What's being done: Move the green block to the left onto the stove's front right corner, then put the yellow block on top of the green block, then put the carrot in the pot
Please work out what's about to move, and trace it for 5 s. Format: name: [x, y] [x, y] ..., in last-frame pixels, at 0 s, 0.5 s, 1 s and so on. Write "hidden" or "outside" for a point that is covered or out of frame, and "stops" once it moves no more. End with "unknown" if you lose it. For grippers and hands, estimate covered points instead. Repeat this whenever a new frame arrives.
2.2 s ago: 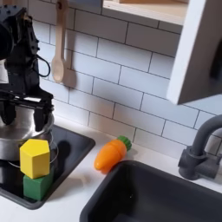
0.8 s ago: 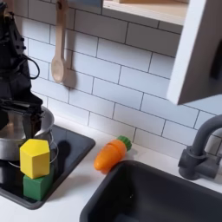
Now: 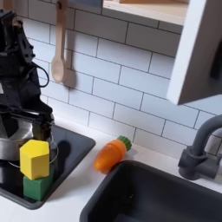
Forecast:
gripper: [28, 131] [39, 136] [52, 141] [67, 147] [78, 152] [92, 152] [105, 157] [113, 154] [116, 151] [115, 151] [114, 152]

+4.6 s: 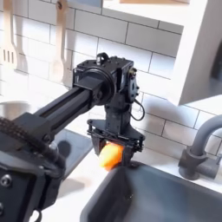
orange toy carrot: [113, 151] [112, 152] [100, 146] [93, 139] [86, 132] [80, 119] [67, 111] [46, 107] [26, 108] [11, 112] [6, 115]
gripper: [114, 151] [114, 152] [102, 147] [92, 139] [89, 133] [82, 120] [70, 108] [48, 108] [29, 105] [15, 111] [8, 119]

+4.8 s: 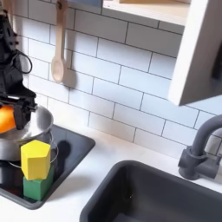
orange toy carrot: [6, 115] [6, 115] [5, 115] [7, 116] [13, 124] [20, 132] [15, 133] [18, 133] stops
gripper: [10, 114] [6, 122] [6, 118] [9, 114] [8, 114] [8, 115] [9, 111] [12, 101] outside outside outside

